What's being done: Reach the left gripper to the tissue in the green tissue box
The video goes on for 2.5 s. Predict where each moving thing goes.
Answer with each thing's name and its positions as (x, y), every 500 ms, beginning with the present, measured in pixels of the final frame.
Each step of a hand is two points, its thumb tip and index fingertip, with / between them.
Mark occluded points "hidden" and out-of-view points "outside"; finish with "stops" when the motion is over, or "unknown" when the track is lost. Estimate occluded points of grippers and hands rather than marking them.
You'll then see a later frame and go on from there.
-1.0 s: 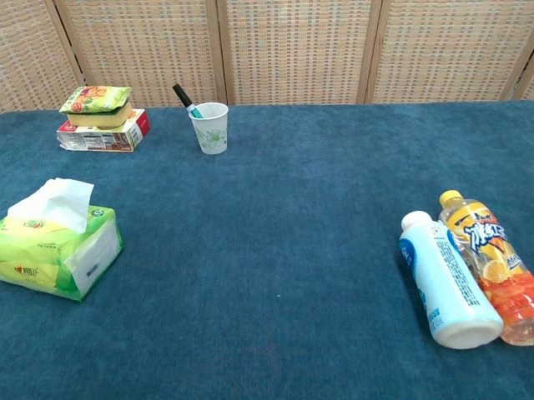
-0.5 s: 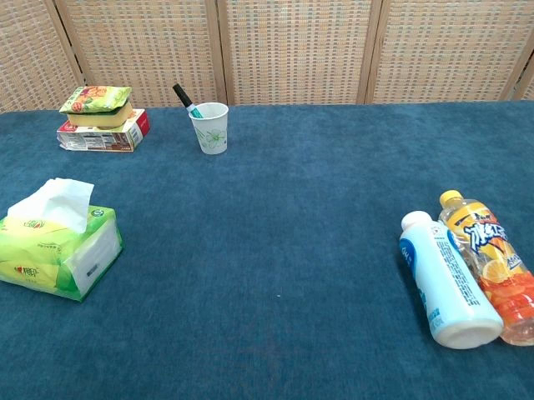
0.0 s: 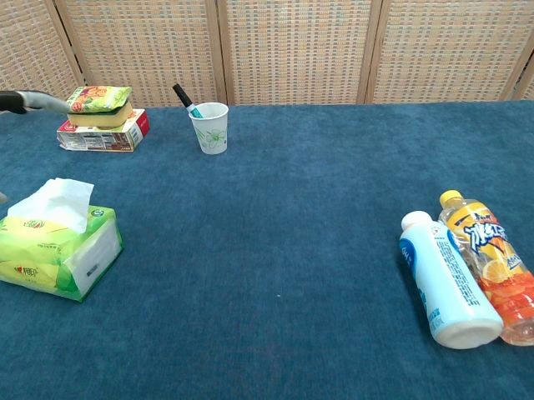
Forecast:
white tissue sheet: (55, 204) (55, 204) (52, 193) (96, 100) (176, 156) (208, 199)
five-fingered robot hand: (5, 198)/(68, 108) (62, 211)/(92, 181) (76, 178)/(83, 170) (111, 42)/(117, 33) (181, 107)/(184, 98) (193, 127)/(216, 54)

